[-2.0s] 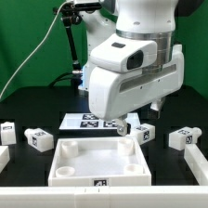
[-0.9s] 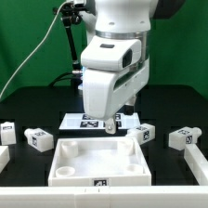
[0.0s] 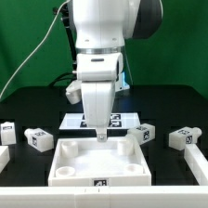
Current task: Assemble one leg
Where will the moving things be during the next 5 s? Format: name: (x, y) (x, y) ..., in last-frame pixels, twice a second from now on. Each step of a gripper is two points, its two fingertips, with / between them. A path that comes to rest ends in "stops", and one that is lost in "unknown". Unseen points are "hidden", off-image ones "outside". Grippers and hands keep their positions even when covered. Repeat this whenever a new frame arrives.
white square tabletop: (100, 163) (100, 163) (100, 163) (91, 164) (118, 168) (137, 168) (142, 168) stops
gripper: (102, 139)/(105, 127) (102, 154)/(105, 139) (103, 151)/(104, 142) (104, 147)/(104, 146) (129, 151)/(129, 149) (143, 150)/(143, 149) (147, 146)/(146, 134) (136, 126)/(144, 116) (133, 127)/(147, 117) (146, 121)/(174, 115) (145, 120)/(177, 116)

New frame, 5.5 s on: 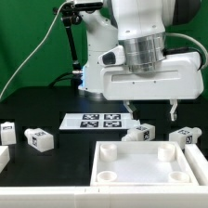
gripper: (139, 119)/(169, 120) (143, 117)/(167, 121) (149, 120)/(170, 125) (147, 119)/(171, 123) (144, 119)/(168, 124) (159, 123)/(185, 128) (164, 131)/(191, 137) (159, 131)/(184, 138) (162, 132)/(188, 139) (169, 135)/(184, 139) (169, 132)/(180, 135)

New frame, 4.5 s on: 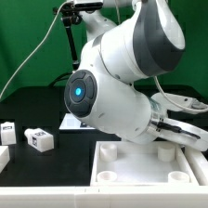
white table leg with tags: (184, 138) (184, 135) (177, 122) (170, 116) (172, 115) (183, 114) (193, 112) (184, 113) (173, 114) (181, 119) (186, 127)
gripper: (169, 135)/(184, 139) (169, 132)/(180, 135) (162, 111)/(173, 113) (158, 117)/(171, 118) (158, 104)/(172, 103) (164, 104)/(180, 102) (180, 98)/(198, 94) (167, 98)/(185, 95) (159, 97)/(177, 94) (171, 102)/(190, 100) (175, 107)/(194, 105)

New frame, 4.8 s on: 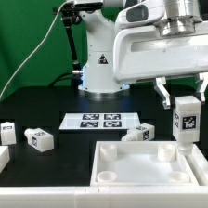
white table leg with tags: (186, 124) (187, 133) (181, 145) (182, 148) (182, 152) (181, 155) (179, 157) stops
gripper: (175, 107)/(194, 105) (175, 117)/(193, 115) (171, 129)/(188, 127) (171, 131)/(189, 129) (171, 133)/(189, 131) (170, 140)/(188, 138) (164, 141)/(191, 138) (159, 124)/(200, 119) (151, 125)/(193, 120) (155, 136)/(197, 131) (159, 143)/(192, 139)

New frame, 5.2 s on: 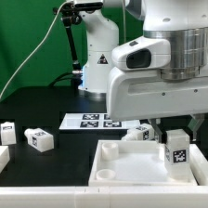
white square tabletop: (142, 167) (142, 167) (143, 168) (151, 167) stops
white table leg with tags: (177, 157) (178, 157) (179, 157) (190, 157) stops
gripper: (163, 142)/(187, 139) (166, 142)/(185, 140) (172, 140)/(191, 142) (189, 139)/(202, 145) (179, 136)/outside (171, 140)/outside (170, 144)/outside (178, 145)/(202, 142) (181, 144)/(199, 142) (181, 143)/(200, 145) (183, 142)/(202, 148)

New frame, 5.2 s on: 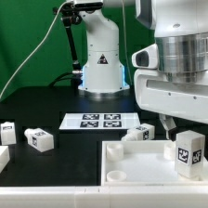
gripper: (178, 140)/outside (173, 141)/outside (173, 144)/outside (173, 147)/outside (183, 145)/(200, 143) (181, 145)/(201, 145) (181, 144)/(198, 147) (176, 142)/(203, 148) (168, 143)/outside (166, 146)/(206, 143) (173, 147)/(201, 143)

